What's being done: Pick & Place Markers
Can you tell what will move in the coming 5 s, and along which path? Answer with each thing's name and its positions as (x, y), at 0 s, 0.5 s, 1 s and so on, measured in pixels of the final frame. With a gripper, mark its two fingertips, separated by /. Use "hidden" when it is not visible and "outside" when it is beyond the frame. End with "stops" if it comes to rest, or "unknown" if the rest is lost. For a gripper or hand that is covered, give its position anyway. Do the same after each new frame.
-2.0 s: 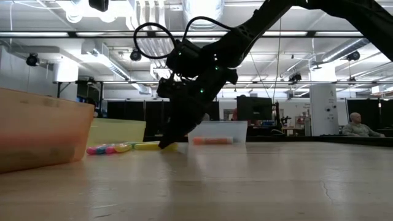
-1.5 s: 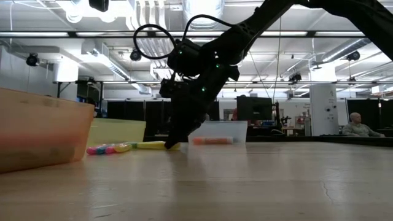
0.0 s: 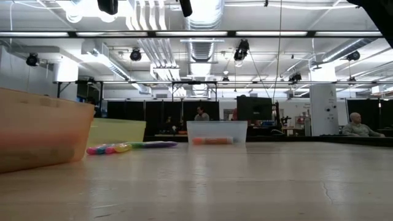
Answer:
yellow marker: hidden hidden hidden (125, 62) (123, 89) (121, 117) (120, 139) stops
robot's left gripper: outside outside outside (121, 68)/(123, 67) (112, 109)/(113, 109) (109, 119)/(111, 118) (105, 115)/(111, 115) (117, 73)/(124, 68) (121, 33)/(126, 25) stops
robot's right gripper: outside outside outside/(152, 6) outside/(153, 10) outside/(150, 3) outside/(149, 1) outside/(151, 8) (162, 54)/(163, 59) (160, 101)/(160, 102) (167, 132)/(165, 131) (171, 146)/(170, 146)

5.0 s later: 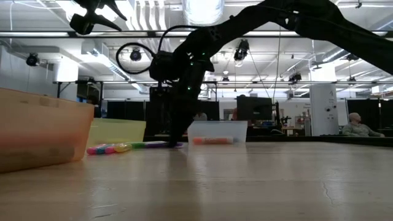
purple marker: (164, 145) (168, 145) (157, 72) (140, 11) hidden hidden (135, 22) (123, 59) (118, 88) (113, 116) hidden
robot's left gripper: (120, 32)/(125, 23) (122, 30)/(127, 21) (130, 7)/outside (133, 1)/outside (134, 1)/outside (139, 4)/outside (137, 11)/(137, 9) (119, 69)/(121, 68) (109, 107)/(111, 106) (104, 117)/(110, 117) (116, 84)/(123, 79)
robot's right gripper: (171, 146)/(170, 146) (175, 146)/(175, 146) (156, 83)/(156, 83) (145, 14)/(145, 16) outside/(141, 1) outside/(141, 2) outside/(142, 7) outside outside outside outside

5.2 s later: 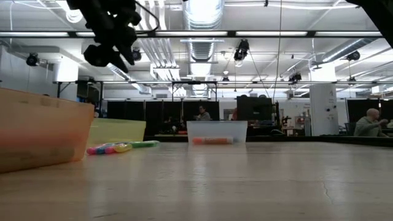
teal marker: (122, 145) (122, 145) (122, 145) (122, 145) (121, 139) (115, 112) (104, 106) (111, 125) hidden hidden hidden
robot's left gripper: (125, 75)/(131, 69) (128, 107)/(134, 104) (117, 140)/(122, 140) (115, 151)/(121, 151) (119, 146)/(120, 146) (121, 112)/(122, 111) (111, 106)/(112, 106) (107, 128)/(109, 128) (110, 122)/(115, 121) (145, 99)/(151, 96) (150, 118)/(157, 115)

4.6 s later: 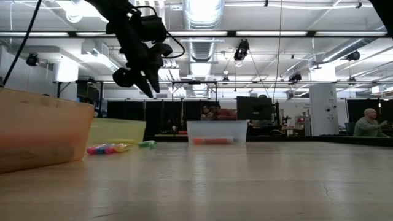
green marker: (146, 144) (145, 144) (144, 144) (146, 139) (147, 121) (132, 99) (118, 113) (113, 134) hidden hidden hidden
robot's left gripper: (150, 99)/(156, 95) (148, 124)/(155, 121) (142, 146)/(149, 145) (144, 149)/(145, 148) (156, 122)/(157, 121) (133, 99)/(134, 99) (111, 117)/(113, 117) (105, 126)/(110, 126) (140, 103)/(147, 100) (158, 102)/(166, 97) (151, 136)/(161, 134)

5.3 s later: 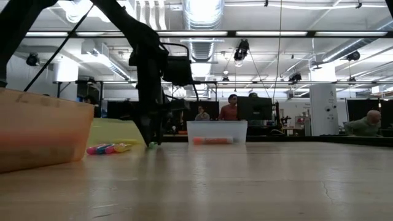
light green marker: (152, 145) (150, 144) (146, 107) (115, 104) (105, 122) hidden hidden hidden hidden hidden hidden
robot's left gripper: (149, 148)/(159, 147) (153, 147)/(155, 147) (148, 109)/(150, 108) (114, 106)/(116, 106) (102, 119)/(108, 119) (114, 114)/(122, 112) (125, 102)/(136, 99) (96, 122)/(109, 120) (91, 148)/(105, 145) (85, 155)/(98, 152) (98, 152)/(101, 151)

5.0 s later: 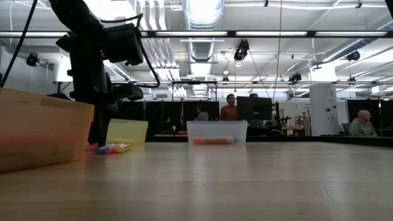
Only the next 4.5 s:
pink marker: (93, 147) (115, 101) (91, 93) (101, 122) hidden hidden hidden hidden hidden hidden
blue marker: (105, 149) (105, 149) (105, 149) (105, 149) (105, 149) (105, 149) (105, 149) (105, 149) (106, 149) (97, 149)
robot's left gripper: (98, 152)/(101, 151) (124, 105)/(125, 104) (97, 93)/(98, 92) (104, 120)/(106, 120) (113, 114)/(119, 111) (121, 88)/(128, 82) (113, 107)/(121, 103) (101, 141)/(112, 139) (103, 153)/(114, 153) (100, 145)/(110, 145)

